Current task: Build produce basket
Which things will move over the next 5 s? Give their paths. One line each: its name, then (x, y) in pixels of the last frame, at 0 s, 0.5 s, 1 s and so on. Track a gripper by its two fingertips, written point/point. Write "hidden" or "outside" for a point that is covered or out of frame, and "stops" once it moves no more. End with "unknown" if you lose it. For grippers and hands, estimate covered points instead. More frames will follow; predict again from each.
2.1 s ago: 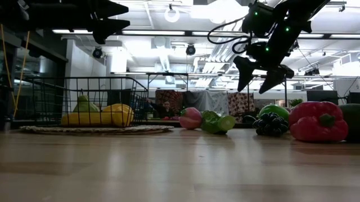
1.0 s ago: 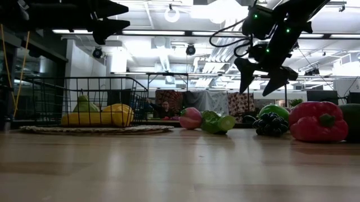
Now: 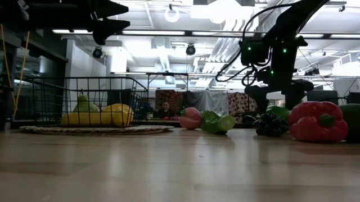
green mango: (274, 116) (252, 99) (230, 82) (208, 66) (201, 56) (197, 39) (196, 29) (196, 27) (196, 25) (193, 31) (172, 26)
robot's left gripper: (130, 23)/(129, 11) (130, 23)/(129, 10) (130, 24)/(129, 12) (130, 26)/(129, 14) (132, 30)/(131, 19) (151, 49)/(152, 37) (181, 42)/(186, 35) (192, 43)/(198, 33) (194, 38)/(198, 24) (192, 42)/(196, 34) (174, 39)/(178, 32)
robot's right gripper: (264, 118)/(287, 114) (267, 118)/(286, 113) (233, 90)/(248, 88) (203, 58)/(213, 66) (199, 46)/(207, 57) (197, 28)/(201, 43) (197, 16)/(199, 35) (198, 17)/(198, 35) (198, 17)/(198, 35) (201, 16)/(200, 34) (206, 19)/(206, 35)

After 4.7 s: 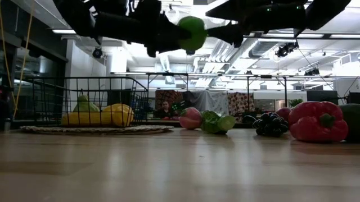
green mango: (191, 33) (159, 21) (142, 31) (126, 40) (119, 48) (118, 50) (117, 52) (112, 59) (102, 76) (101, 93) (105, 103)
robot's left gripper: (187, 43)/(190, 35) (155, 33)/(158, 25) (121, 51)/(124, 44) (120, 49)/(121, 41) (113, 58)/(117, 53) (112, 59)/(117, 53) (112, 60)/(116, 54) (104, 68)/(109, 63) (83, 88)/(91, 85) (90, 87)/(100, 85) (102, 74)/(112, 71)
robot's right gripper: (205, 16)/(205, 33) (207, 31)/(210, 43) (218, 56)/(228, 60) (241, 38)/(244, 49) (241, 40)/(244, 51) (241, 38)/(244, 50) (241, 43)/(244, 55) (242, 54)/(246, 65) stops

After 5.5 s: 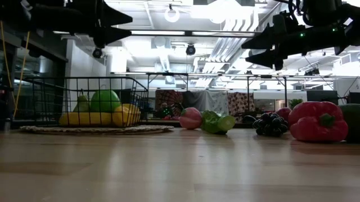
robot's right gripper: (241, 49)/(245, 61) (247, 62)/(259, 72) (275, 94)/(296, 90) (277, 101)/(297, 96) (274, 103)/(297, 97) (272, 104)/(295, 102) (277, 109)/(302, 107) (271, 111)/(296, 112) (271, 110)/(295, 111) (274, 116)/(298, 113) (278, 116)/(298, 114)

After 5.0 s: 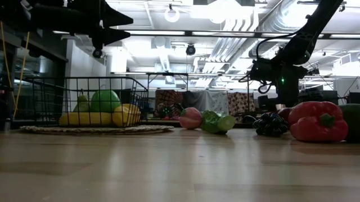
dark red apple: (287, 118) (285, 118) (274, 118) (277, 118) (280, 118) (282, 118) (284, 118) (286, 117) (283, 117) (277, 118) (278, 118)
robot's left gripper: (130, 34)/(133, 22) (130, 34)/(133, 23) (130, 34)/(133, 22) (130, 34)/(133, 22) (130, 33)/(133, 21) (130, 33)/(133, 21) (130, 33)/(133, 20) (131, 32)/(133, 19) (131, 33)/(133, 19) (131, 34)/(133, 20) (131, 29)/(133, 15)
robot's right gripper: (278, 116)/(298, 114) (279, 116)/(289, 114) (271, 102)/(278, 102) (269, 94)/(272, 94) (271, 109)/(271, 109) (277, 116)/(277, 116) (275, 117)/(275, 117) (276, 113)/(276, 113) (276, 105)/(276, 105) (288, 97)/(288, 97) (270, 100)/(278, 98)

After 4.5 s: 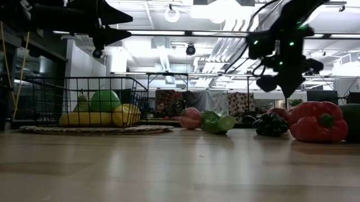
dark red apple: (277, 118) (278, 118) (278, 118) (278, 118) (278, 118) (278, 118) (280, 115) (256, 93) (220, 59) (195, 46) (189, 38)
robot's left gripper: (131, 34)/(133, 20) (131, 29)/(133, 15) (131, 29)/(133, 15) (131, 29)/(133, 15) (131, 30)/(133, 16) (131, 30)/(133, 16) (131, 30)/(133, 16) (132, 32)/(132, 18) (139, 38)/(139, 24) (170, 52)/(173, 45) (179, 47)/(182, 35)
robot's right gripper: (288, 97)/(288, 97) (270, 100)/(278, 98) (263, 105)/(282, 102) (268, 108)/(290, 106) (265, 120)/(285, 117) (267, 123)/(288, 120) (270, 124)/(287, 120) (250, 92)/(263, 90) (209, 44)/(215, 58) (184, 34)/(188, 50) (180, 19)/(182, 36)

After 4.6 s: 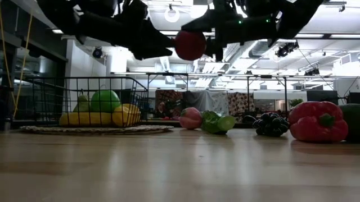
dark red apple: (190, 45) (189, 37) (188, 29) (187, 25) (188, 24) (188, 26) (187, 29) (182, 36) (152, 23) (122, 8) (116, 9)
robot's left gripper: (172, 53)/(176, 46) (181, 47)/(183, 34) (192, 44)/(194, 29) (193, 38)/(194, 24) (190, 44)/(192, 32) (189, 44)/(191, 32) (189, 44)/(191, 32) (187, 51)/(190, 40) (158, 41)/(159, 31) (127, 21)/(125, 8) (124, 22)/(121, 10)
robot's right gripper: (181, 30)/(185, 46) (180, 18)/(182, 35) (180, 12)/(180, 30) (180, 12)/(181, 30) (182, 8)/(182, 27) (183, 11)/(184, 29) (183, 8)/(184, 27) (182, 7)/(187, 27) (204, 7)/(205, 24) (206, 18)/(210, 33) (243, 12)/(245, 29)

